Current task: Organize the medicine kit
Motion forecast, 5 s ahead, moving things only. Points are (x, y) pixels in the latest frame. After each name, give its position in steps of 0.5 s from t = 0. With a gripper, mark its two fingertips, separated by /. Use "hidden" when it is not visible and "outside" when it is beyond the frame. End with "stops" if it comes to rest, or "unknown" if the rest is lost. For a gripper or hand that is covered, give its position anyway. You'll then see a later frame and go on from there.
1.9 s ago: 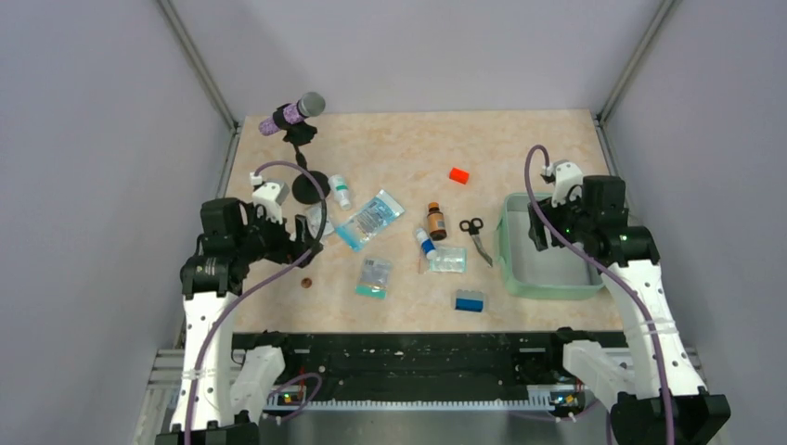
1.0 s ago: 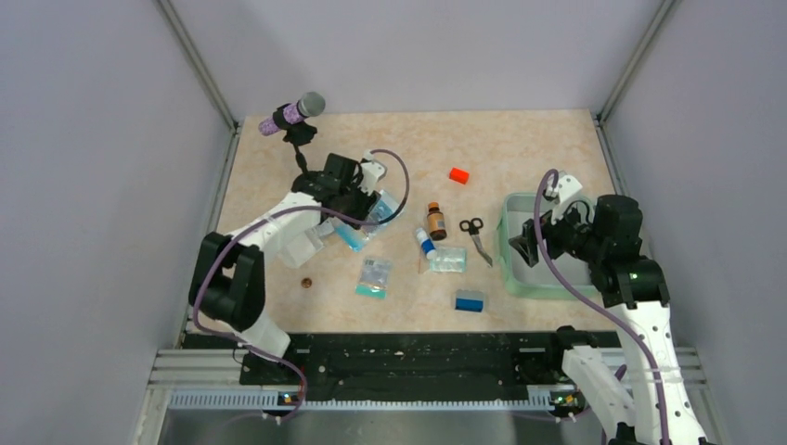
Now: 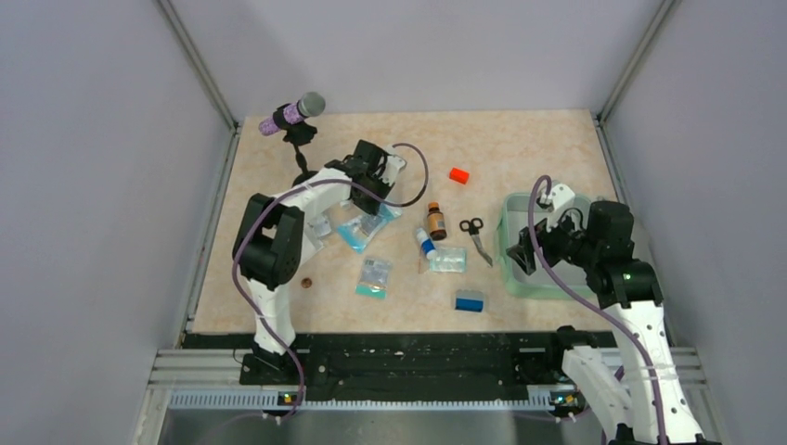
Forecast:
long blue and clear pouch: (370, 222) (381, 222) (398, 213) (401, 208) (403, 208) (440, 207) hidden (548, 222) stops
robot's left gripper: (376, 212)/(376, 212) (386, 208)/(386, 208) (399, 199)/(399, 199) (405, 192)/(405, 192) (401, 195)/(401, 195) (388, 202)/(403, 199) (345, 213)/(365, 227) (327, 231)/(347, 249) stops
robot's right gripper: (508, 250)/(533, 231) (487, 224)/(510, 211) (437, 195)/(453, 187) (407, 204)/(417, 201) (405, 204)/(411, 203) (415, 203)/(415, 203) (512, 198)/(513, 197) (548, 224)/(548, 223) (547, 222)/(546, 220) (544, 218)/(544, 217) (542, 220)/(542, 213)

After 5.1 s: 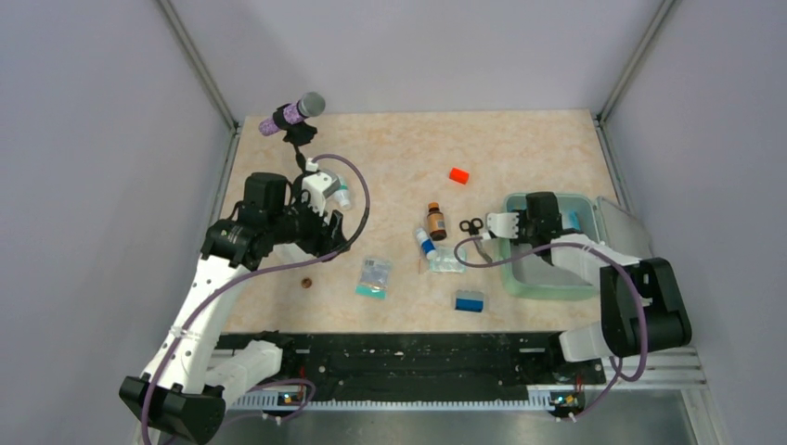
white gauze packet: (299, 246) (299, 246) (299, 246) (299, 246) (299, 246) (296, 247) (310, 243) (336, 244) (386, 275) (407, 271) (414, 265)
robot's left gripper: (330, 230)/(349, 245) (332, 230)/(351, 244) (315, 235)/(333, 246) (344, 256)/(358, 268) (355, 256)/(370, 267) (298, 235)/(312, 244) (299, 254)/(299, 254) (350, 247)/(350, 247) (381, 286)/(381, 286) (400, 281)/(400, 281) (410, 272)/(410, 272)
robot's right gripper: (542, 225)/(543, 214) (541, 215)/(551, 190) (511, 232)/(533, 209) (502, 245)/(523, 227) (503, 246)/(525, 227) (503, 246)/(524, 227) (504, 247)/(525, 228) (495, 253)/(511, 230) (468, 251)/(472, 223) (440, 261)/(436, 234) (428, 254)/(425, 243)

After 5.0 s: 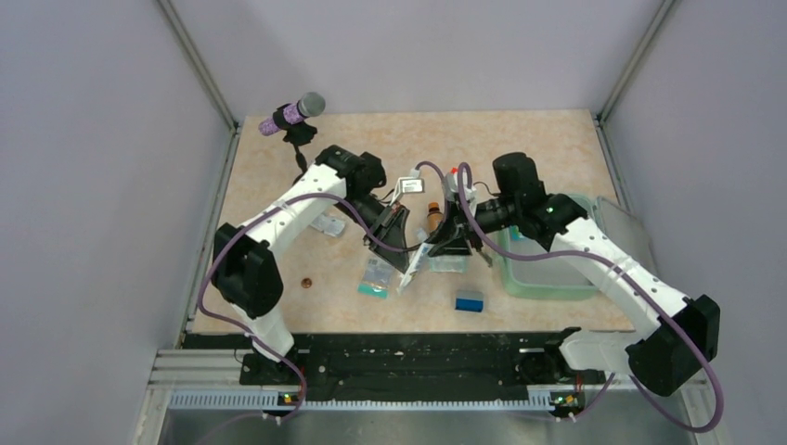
white gauze packet: (414, 264) (446, 257) (505, 229) (528, 226) stops
small clear pale-green packet: (446, 259) (446, 259) (446, 259) (446, 259) (446, 259) (446, 259) (446, 259) (446, 259) (445, 259) (444, 257) (464, 248)
robot's left gripper: (410, 272)/(410, 272) (379, 252)/(385, 255) (349, 241)/(359, 248) (342, 253)/(352, 261) (342, 250)/(352, 258) (327, 250)/(346, 262) (340, 255)/(354, 271) (322, 254)/(337, 270) (298, 255)/(317, 269) (296, 253)/(315, 266) (302, 250)/(320, 263)
robot's right gripper: (428, 254)/(426, 245) (462, 256)/(462, 255) (549, 220)/(549, 220) (550, 224)/(551, 225) (534, 223)/(536, 224) (545, 207)/(558, 213) (539, 200)/(564, 193) (467, 262)/(474, 247) (458, 275)/(461, 259) (454, 261)/(454, 259) (469, 257)/(469, 256)

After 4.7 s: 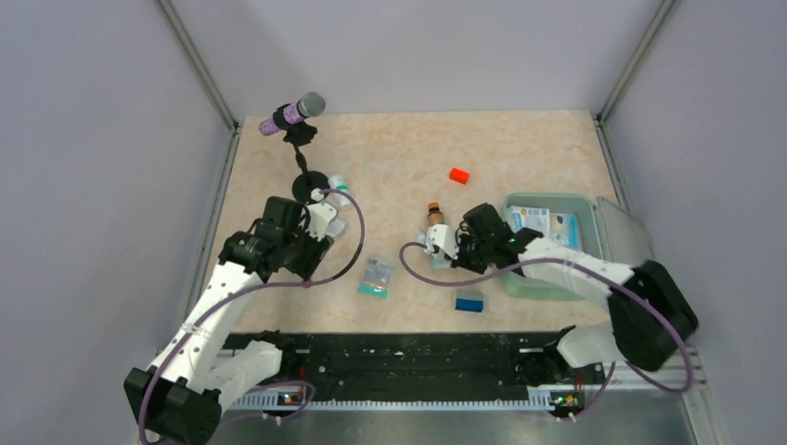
small clear pale-green packet: (446, 256) (478, 242) hidden hidden hidden hidden (565, 233) (564, 231) (564, 231) hidden hidden
robot's left gripper: (296, 253)/(315, 266) (305, 251)/(323, 264) (306, 250)/(323, 263) (306, 249)/(324, 262) (306, 249)/(323, 262) (306, 249)/(323, 262) (305, 251)/(322, 264) (323, 249)/(339, 263) (355, 262)/(369, 273) (355, 271)/(369, 279) (364, 252)/(378, 261)
robot's right gripper: (460, 262)/(460, 261) (489, 255)/(490, 253) (556, 209)/(557, 209) (567, 218)/(568, 218) (572, 227)/(573, 227) (568, 237)/(569, 237) (558, 229)/(564, 231) (541, 205)/(562, 209) (499, 244)/(518, 227) (497, 261)/(515, 241) (498, 261)/(516, 241)

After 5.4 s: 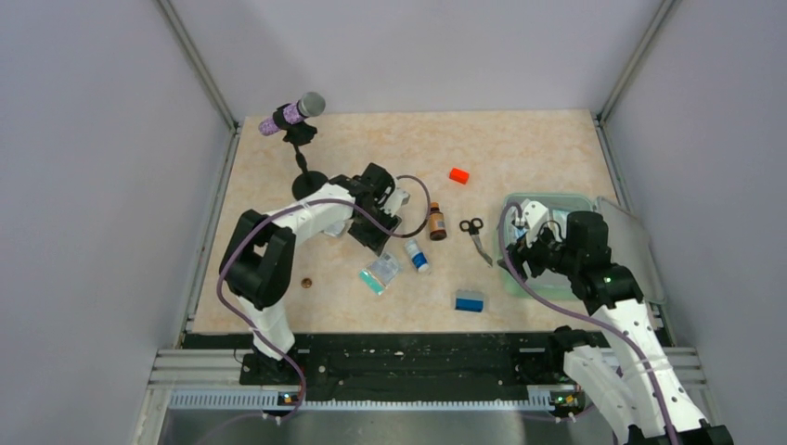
clear bag of blue and white wipes: (327, 222) (327, 222) (327, 222) (327, 222) (367, 249) (396, 266) (406, 265) (416, 263) (452, 243) (521, 214) (555, 219)
robot's left gripper: (367, 245)/(380, 254) (351, 236)/(364, 246) (330, 226)/(337, 233) (336, 231)/(336, 231) (362, 246)/(362, 246) (392, 260)/(392, 260) (400, 258)/(400, 258) (403, 255)/(403, 256) (390, 243)/(392, 248) (354, 235)/(362, 244) (346, 245)/(354, 254)
robot's right gripper: (499, 261)/(517, 241) (499, 264)/(517, 244) (500, 264)/(517, 244) (500, 263)/(518, 244) (486, 252)/(498, 226) (463, 243)/(467, 215) (439, 251)/(438, 226) (427, 256)/(427, 255) (452, 246)/(452, 245) (531, 215)/(532, 215) (566, 222)/(567, 222)

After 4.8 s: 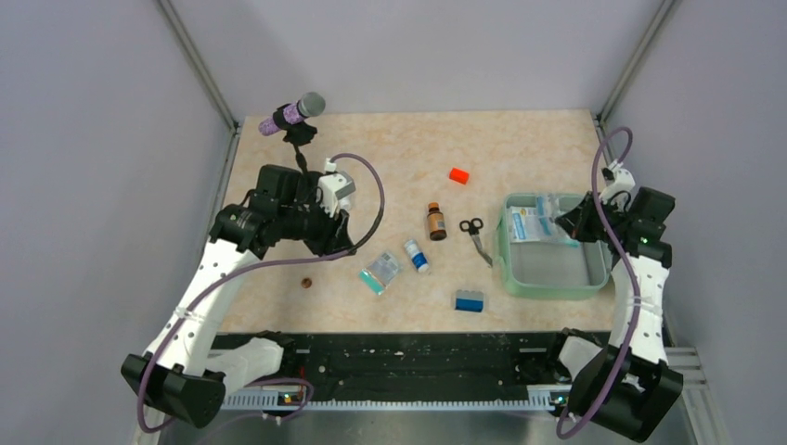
clear bag of blue and white wipes: (550, 216) (564, 224) (564, 226) (564, 226) (564, 226) (564, 226) (564, 226) (564, 226) (564, 226) (564, 226) hidden
zip bag with teal strip: (380, 273) (380, 273) (380, 273) (380, 273) (381, 273) (385, 273) (384, 273) (386, 274) (388, 275) (399, 279) (410, 266)
robot's left gripper: (347, 241)/(355, 250) (345, 246)/(354, 256) (343, 248)/(353, 257) (351, 254)/(363, 263) (370, 248)/(380, 258) (379, 258)/(381, 260) (377, 254)/(379, 255) (379, 258)/(387, 265) (385, 263)/(385, 263) (404, 272)/(404, 272) (417, 262)/(417, 262)
robot's right gripper: (558, 219)/(558, 219) (565, 227)/(566, 227) (573, 216)/(590, 219) (553, 211)/(578, 205) (535, 237)/(558, 225) (535, 237)/(558, 227) (536, 237)/(559, 226) (536, 237)/(559, 227) (535, 237)/(558, 227) (497, 244)/(508, 221) (459, 266)/(457, 241)

